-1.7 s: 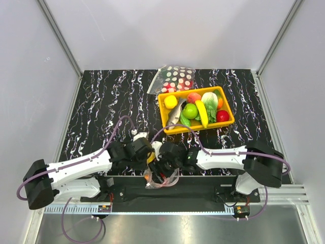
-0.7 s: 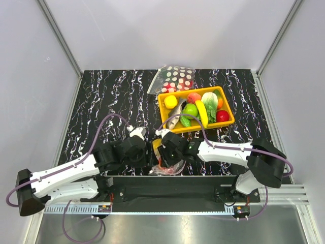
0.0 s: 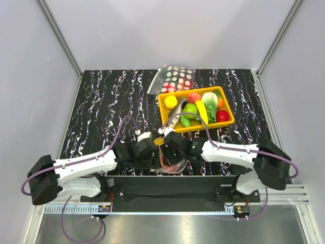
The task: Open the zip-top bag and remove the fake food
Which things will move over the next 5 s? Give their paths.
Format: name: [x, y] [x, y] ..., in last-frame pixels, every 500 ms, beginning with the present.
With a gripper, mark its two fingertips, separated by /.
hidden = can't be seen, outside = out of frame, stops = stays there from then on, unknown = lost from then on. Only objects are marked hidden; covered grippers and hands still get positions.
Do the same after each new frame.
clear zip-top bag with pink zipper: [168, 158] [168, 158] [169, 158] [168, 158] [167, 158] [166, 157] [168, 154] [169, 152] [173, 151] [168, 151] [155, 149]
red-orange toy mango: [168, 163] [168, 163] [168, 164] [167, 162] [166, 162] [165, 161] [166, 159] [168, 156] [175, 139] [187, 113] [181, 109]
green toy cabbage: hidden hidden hidden hidden hidden hidden hidden hidden [181, 148] [176, 147] [165, 147]
yellow toy pear: [160, 143] [161, 143] [161, 143] [161, 143] [161, 143] [160, 143] [160, 143] [163, 145] [165, 143] [161, 145] [149, 143]
robot's left gripper: [147, 167]/[160, 166] [156, 167]/[156, 167] [156, 168]/[156, 168] [156, 168]/[156, 168] [155, 169]/[155, 169] [153, 170]/[153, 170] [153, 160]/[153, 160] [152, 159]/[153, 159] [159, 158]/[159, 158] [148, 155]/[148, 155] [133, 151]/[133, 151]
robot's right gripper: [166, 162]/[170, 159] [166, 159]/[175, 154] [164, 163]/[172, 158] [162, 163]/[169, 157] [160, 163]/[168, 156] [159, 162]/[162, 159] [164, 161]/[168, 156] [168, 157]/[173, 152] [167, 136]/[173, 133] [188, 109]/[195, 109] [178, 106]/[185, 105]

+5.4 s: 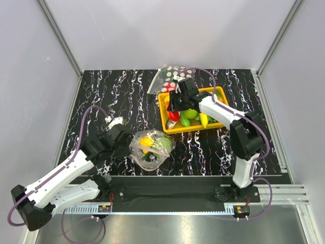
clear zip-top bag with pink zipper: [152, 149] [152, 149] [153, 148] [154, 147] [155, 146] [156, 146] [157, 146] [158, 145] [161, 142] [166, 138] [169, 137]
red-orange toy mango: [172, 111] [169, 109] [168, 110] [168, 110] [168, 111] [168, 111] [168, 111] [168, 111] [169, 108] [169, 106] [169, 105]
green toy cabbage: [162, 146] [161, 146] [162, 146] [162, 146] [162, 146] hidden hidden [164, 145] [166, 142] [171, 140] [174, 139]
yellow toy pear: [146, 143] [146, 143] [147, 142] [147, 142] [148, 141] [149, 142] [149, 143] [151, 144] [154, 142] [157, 140] [160, 139]
robot's left gripper: [128, 151]/[129, 151] [129, 150]/[130, 149] [129, 148]/[132, 148] [130, 149]/[133, 148] [135, 146]/[137, 146] [137, 146]/[140, 146] [139, 147]/[141, 147] [144, 149]/[146, 149] [148, 150]/[149, 150] [148, 151]/[150, 151] [145, 146]/[155, 147]
robot's right gripper: [170, 110]/[175, 109] [166, 107]/[172, 107] [164, 109]/[175, 108] [165, 100]/[177, 99] [152, 136]/[154, 135] [147, 156]/[148, 154] [152, 150]/[153, 149] [158, 145]/[160, 144] [160, 138]/[166, 135] [165, 133]/[176, 129] [170, 133]/[182, 129]

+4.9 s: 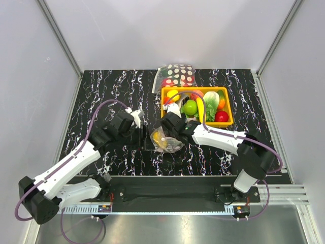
clear zip-top bag with pink zipper: [169, 137] [170, 137] [169, 139] [168, 141] [170, 143] [167, 141] [164, 138] [162, 139] [156, 141] [155, 148] [153, 154]
green toy cabbage: [174, 139] [175, 140] [176, 141] [177, 142] [176, 144] [170, 140] [166, 137] [172, 141] [182, 146] [182, 124] [181, 101]
yellow toy pear: [159, 139] [163, 140] [162, 141] [159, 141] [159, 143] [158, 147] [155, 144] [150, 142] [146, 141] [145, 141] [143, 141]
robot's left gripper: [145, 147]/[154, 147] [149, 144]/[160, 145] [155, 147]/[155, 147] [147, 148]/[147, 148] [146, 149]/[146, 149] [145, 149]/[145, 149] [143, 145]/[143, 145] [136, 146]/[136, 146] [132, 147]/[132, 147] [126, 145]/[126, 145] [126, 144]/[126, 144]
robot's right gripper: [170, 133]/[182, 129] [171, 132]/[182, 129] [176, 132]/[177, 132] [178, 139]/[178, 139] [179, 140]/[179, 140] [172, 136]/[172, 136] [168, 132]/[168, 132] [169, 132]/[169, 132] [183, 141]/[183, 141] [193, 117]/[193, 117] [185, 94]/[185, 94]

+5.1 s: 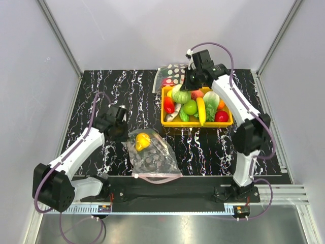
clear zip-top bag with pink zipper: [153, 156] [155, 155] [155, 155] [153, 152] [146, 147] [143, 145] [141, 143] [141, 141] [140, 138] [138, 135] [135, 133]
yellow toy pear: [143, 141] [158, 145] [159, 144] [157, 142] [149, 137] [145, 134] [145, 134] [146, 133] [145, 131] [140, 129] [138, 126]
robot's left gripper: [127, 140]/[127, 140] [130, 138]/[130, 138] [132, 138]/[132, 138] [130, 138]/[130, 138] [121, 135]/[121, 135] [119, 135]/[119, 135] [120, 134]/[120, 134] [120, 133]/[120, 133] [120, 136]/[120, 136] [118, 144]/[122, 142] [115, 120]/[126, 116]
robot's right gripper: [183, 90]/[183, 90] [182, 89]/[182, 89] [179, 92]/[188, 91] [175, 90]/[188, 89] [159, 104]/[166, 101] [160, 142]/[163, 139] [159, 164]/[162, 161] [151, 166]/[154, 163] [151, 150]/[154, 147] [150, 144]/[153, 141] [151, 139]/[155, 136]

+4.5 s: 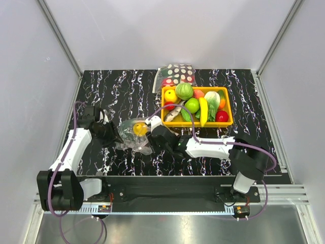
robot's left gripper: [117, 145]/[122, 142] [117, 120]/[128, 116] [129, 124]/[139, 122] [135, 122]/[135, 122] [135, 123]/[135, 123] [136, 125]/[136, 125] [137, 127]/[137, 127] [137, 129]/[137, 129] [132, 120]/[136, 118] [134, 118]/[140, 115] [134, 119]/[140, 117]
robot's right gripper: [150, 144]/[154, 141] [151, 138]/[156, 135] [152, 135]/[157, 132] [152, 139]/[158, 135] [151, 142]/[158, 138] [146, 142]/[152, 138] [144, 130]/[151, 126] [140, 127]/[146, 122] [144, 133]/[150, 128] [147, 135]/[154, 131] [148, 135]/[155, 131]

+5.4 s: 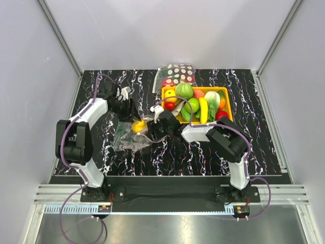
yellow toy pear: [139, 126] [140, 126] [142, 124] [141, 127] [143, 129] [144, 130] [150, 126] [157, 127] [162, 132] [168, 114] [172, 102]
robot's left gripper: [134, 121]/[141, 119] [139, 120]/[139, 120] [138, 119]/[138, 119] [140, 122]/[140, 122] [146, 124]/[146, 124] [150, 125]/[150, 125] [143, 123]/[143, 123] [138, 126]/[138, 126] [135, 121]/[135, 121] [130, 120]/[130, 120] [128, 117]/[128, 117]
robot's right gripper: [148, 135]/[155, 131] [148, 134]/[155, 130] [146, 131]/[154, 126] [144, 134]/[152, 130] [142, 136]/[150, 131] [143, 136]/[150, 132] [150, 129]/[159, 124] [156, 134]/[165, 129] [160, 139]/[169, 135] [164, 137]/[172, 132] [172, 104]/[182, 102]

